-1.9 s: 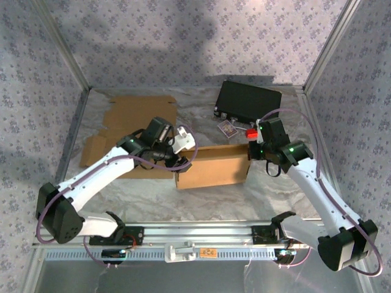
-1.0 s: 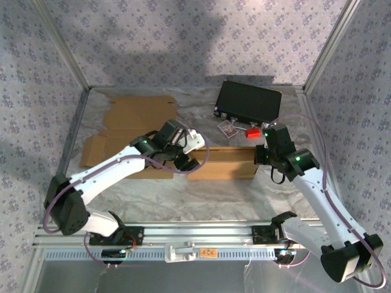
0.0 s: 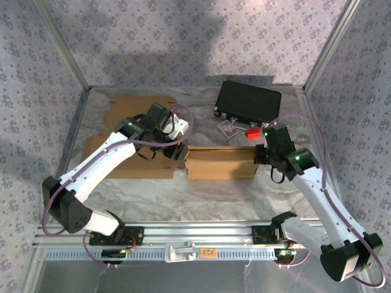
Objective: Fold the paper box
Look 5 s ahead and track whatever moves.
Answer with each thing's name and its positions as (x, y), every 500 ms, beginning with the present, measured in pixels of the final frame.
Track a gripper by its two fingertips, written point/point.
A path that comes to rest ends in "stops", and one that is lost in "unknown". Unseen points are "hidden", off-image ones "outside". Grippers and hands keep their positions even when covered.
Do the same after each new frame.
robot's left gripper: (176, 149)/(185, 154) (180, 150)/(184, 154) (183, 152)/(184, 153) (185, 151)/(185, 151) (187, 154)/(187, 154) (186, 157)/(186, 157) (185, 161)/(185, 161) (186, 161)/(186, 161) (186, 161)/(186, 161) (181, 158)/(188, 160) (184, 148)/(190, 146)
robot's right gripper: (261, 152)/(261, 152) (261, 151)/(261, 151) (261, 151)/(261, 151) (261, 151)/(261, 151) (261, 151)/(261, 151) (261, 152)/(261, 152) (258, 156)/(264, 157) (258, 147)/(267, 160) (261, 149)/(264, 164) (260, 157)/(263, 169) (260, 157)/(263, 168)

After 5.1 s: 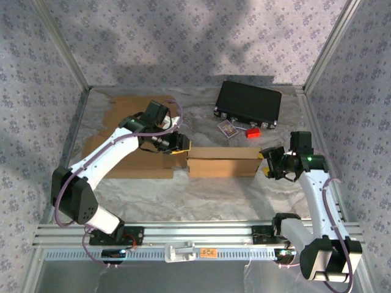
folded brown cardboard box: (224, 162) (224, 162) (227, 162) (233, 169) (236, 176) (236, 176) (238, 172) (250, 167) (265, 157) stops
robot's left gripper: (184, 151)/(190, 149) (184, 158)/(190, 156) (189, 159)/(192, 158) (199, 168)/(201, 169) (200, 182)/(203, 183) (191, 169)/(196, 168) (201, 171)/(208, 169) (218, 165)/(223, 163) (231, 157)/(236, 155) (216, 156)/(222, 153) (132, 154)/(137, 149)
robot's right gripper: (260, 157)/(263, 168) (260, 157)/(263, 168) (262, 158)/(265, 169) (271, 170)/(273, 178) (268, 190)/(271, 200) (262, 186)/(265, 201) (263, 180)/(263, 190) (277, 174)/(277, 184) (287, 158)/(289, 169) (277, 142)/(283, 156) (200, 149)/(210, 158)

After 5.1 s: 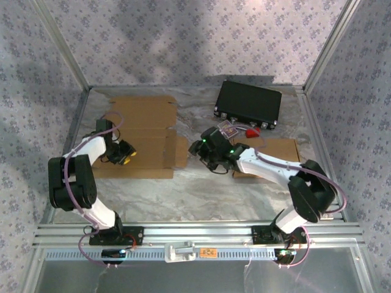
brown cardboard box blank: (136, 139) (145, 141) (157, 145) (167, 147) (167, 146) (167, 146) (164, 143) (168, 126) (168, 118) (167, 116) (157, 105)
robot's left gripper: (130, 159)/(134, 154) (164, 168)/(167, 165) (161, 155)/(164, 150) (154, 159)/(157, 156) (154, 160)/(157, 157) (153, 160)/(157, 157) (151, 160)/(155, 156) (152, 147)/(160, 147) (140, 151)/(152, 160) (144, 149)/(145, 150) (142, 137)/(142, 137)
robot's right gripper: (192, 151)/(203, 160) (196, 148)/(204, 159) (208, 155)/(215, 166) (208, 164)/(214, 174) (209, 158)/(213, 167) (209, 159)/(213, 166) (209, 159)/(209, 159) (207, 138)/(207, 138) (208, 126)/(208, 126) (211, 125)/(211, 125) (213, 94)/(219, 104)

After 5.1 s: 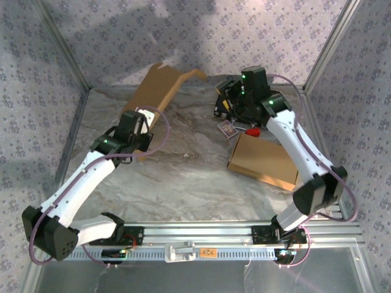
brown cardboard box blank: (155, 103) (157, 107) (159, 110) (160, 110) (160, 111) (161, 111) (163, 111) (175, 103) (184, 115) (183, 129) (178, 133)
robot's left gripper: (143, 133)/(143, 134) (151, 136)/(151, 136) (156, 137)/(156, 137) (157, 136)/(158, 136) (157, 135)/(158, 136) (158, 135)/(158, 135) (158, 134)/(158, 135) (120, 99)/(131, 98) (118, 105)/(128, 102) (111, 107)/(121, 102) (124, 116)/(134, 109)
robot's right gripper: (218, 90)/(224, 102) (186, 94)/(196, 108) (178, 101)/(184, 109) (180, 108)/(184, 113) (182, 110)/(184, 112) (183, 109)/(186, 113) (185, 110)/(185, 110) (190, 92)/(190, 92) (199, 86)/(199, 86) (174, 98)/(175, 98) (172, 101)/(172, 101)

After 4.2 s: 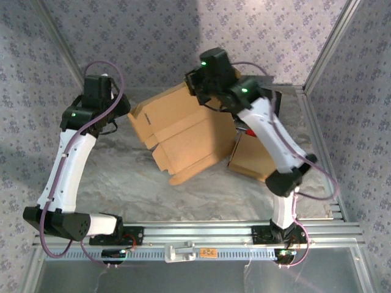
brown cardboard box blank: (186, 127) (181, 131) (176, 135) (174, 136) (175, 131) (178, 125) (177, 124) (175, 125) (173, 130) (173, 132) (174, 134)
robot's left gripper: (114, 106)/(124, 102) (112, 110)/(124, 104) (128, 119)/(137, 112) (133, 114)/(140, 106) (109, 127)/(113, 120) (130, 131)/(130, 130) (137, 124)/(137, 120) (141, 127)/(141, 121) (138, 141)/(141, 134) (131, 175)/(136, 168) (131, 171)/(134, 166)
robot's right gripper: (187, 83)/(187, 83) (172, 97)/(172, 97) (171, 101)/(171, 101) (173, 100)/(174, 101) (188, 90)/(188, 90) (194, 84)/(194, 85) (194, 83)/(194, 84) (191, 86)/(191, 86) (185, 88)/(185, 89) (168, 102)/(168, 102) (166, 103)/(166, 103)

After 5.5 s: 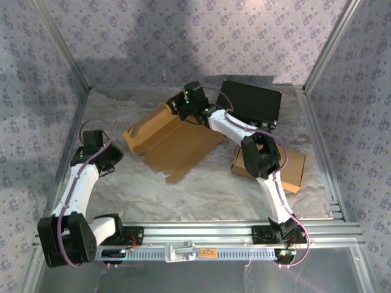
brown cardboard box blank: (175, 136) (178, 134) (180, 132) (181, 133) (181, 134) (179, 138) (177, 142) (176, 144) (176, 145) (178, 142) (177, 139)
robot's left gripper: (116, 158)/(119, 155) (122, 149)/(128, 146) (130, 147)/(137, 145) (135, 148)/(143, 146) (136, 147)/(145, 145) (135, 146)/(144, 144) (135, 145)/(142, 144) (135, 143)/(137, 143) (135, 143)/(136, 143) (136, 136)/(137, 136) (136, 129)/(137, 128)
robot's right gripper: (166, 105)/(167, 105) (166, 104)/(166, 104) (166, 102)/(166, 103) (164, 104)/(164, 104) (164, 106)/(164, 106) (164, 110)/(164, 110) (162, 112)/(162, 112) (163, 111)/(163, 112) (165, 111)/(165, 113) (176, 95)/(181, 106) (204, 67)/(212, 78)

